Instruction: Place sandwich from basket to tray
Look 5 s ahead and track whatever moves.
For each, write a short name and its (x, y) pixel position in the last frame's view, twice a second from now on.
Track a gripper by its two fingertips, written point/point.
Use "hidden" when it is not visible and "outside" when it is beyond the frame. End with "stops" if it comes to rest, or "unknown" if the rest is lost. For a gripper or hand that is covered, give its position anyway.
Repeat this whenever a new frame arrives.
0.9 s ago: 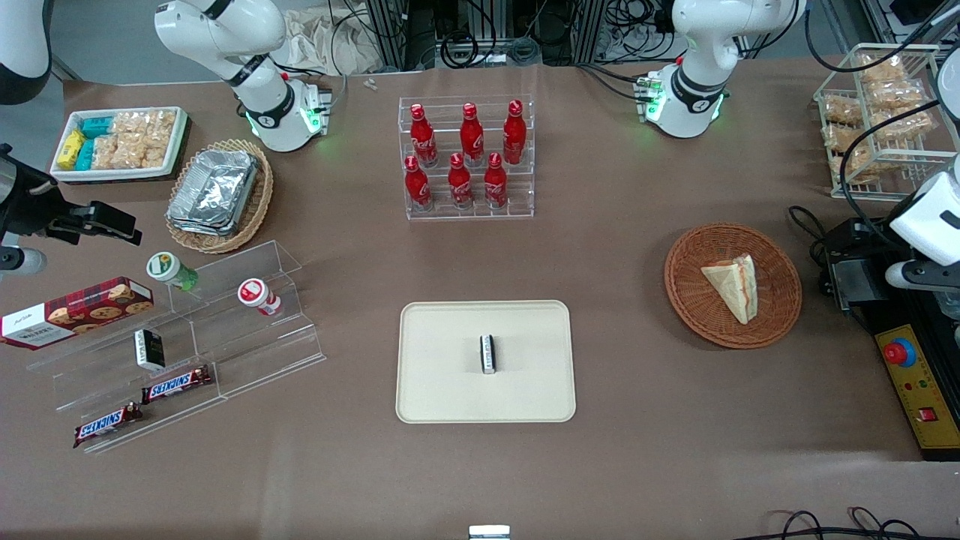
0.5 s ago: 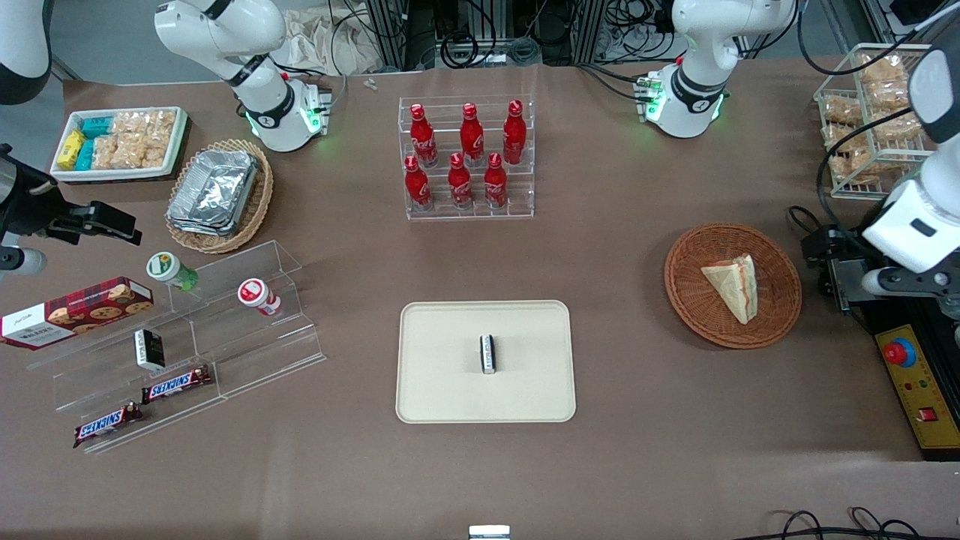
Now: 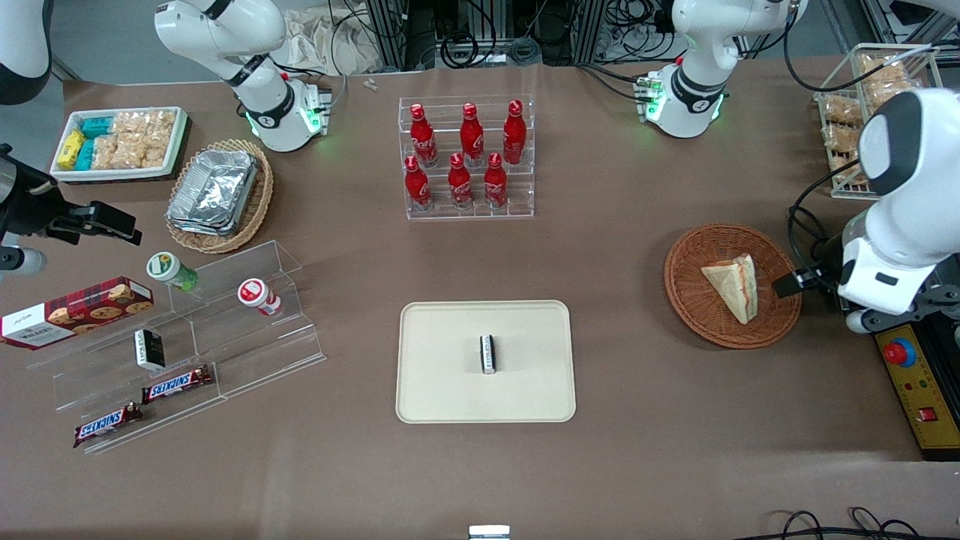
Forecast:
triangular sandwich: (734, 285) (734, 285) (734, 285) (734, 285) (734, 285) (736, 284) (733, 281) (661, 298) (589, 321) (550, 347) (552, 357)
gripper: (781, 295)/(832, 276) (769, 298)/(805, 272) (751, 291)/(781, 263) (739, 286)/(768, 259) (726, 286)/(754, 261) (724, 284)/(739, 271) (748, 266)/(756, 260) (742, 244)/(755, 240) (573, 311)/(583, 310) (548, 336)/(557, 335) (546, 345)/(558, 343)

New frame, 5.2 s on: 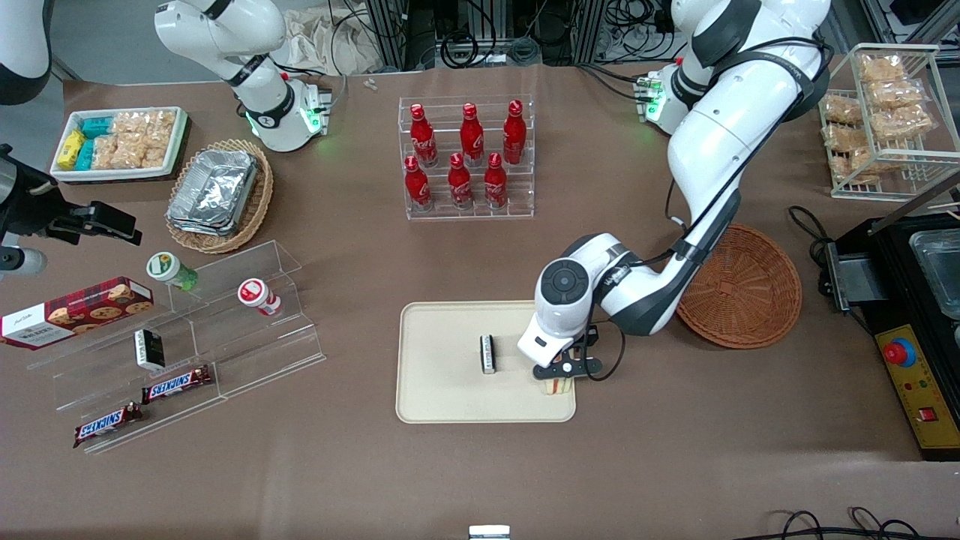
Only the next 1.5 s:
gripper: (546, 354)/(572, 351) (538, 362)/(581, 356) (616, 347)/(669, 334) (828, 268)/(890, 253)

